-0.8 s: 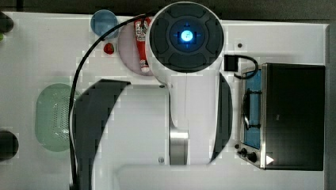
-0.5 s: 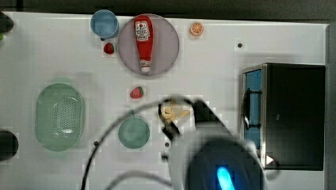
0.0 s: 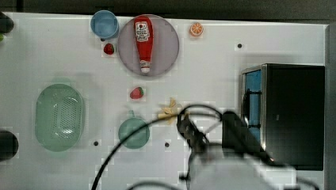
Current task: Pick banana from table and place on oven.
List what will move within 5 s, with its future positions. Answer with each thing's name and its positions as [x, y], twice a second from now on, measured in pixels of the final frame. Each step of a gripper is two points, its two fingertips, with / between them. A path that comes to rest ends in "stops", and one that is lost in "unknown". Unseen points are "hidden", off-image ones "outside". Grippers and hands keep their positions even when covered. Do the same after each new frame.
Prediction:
peeled yellow toy banana: [173, 112] [173, 112] [173, 112] [173, 112] [173, 113] [173, 112] [172, 107] [189, 96] [211, 88] hidden hidden
gripper: [215, 162]/[190, 129] [196, 117]/[177, 95] [187, 120]/[172, 101] [189, 122]/[174, 105] [180, 127]/[170, 114] [181, 120]/[176, 113] [182, 112]/[175, 104] [191, 98]/[183, 88] [259, 100]/[252, 90] [304, 122]/[297, 112] [298, 128]/[287, 115]

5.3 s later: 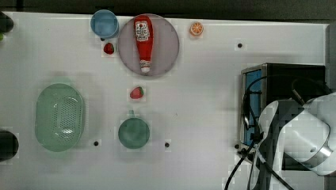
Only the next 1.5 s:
gripper: [303, 129]/[285, 108] [300, 130]/[277, 109] [241, 94]/[212, 72] [139, 108]/[103, 87]

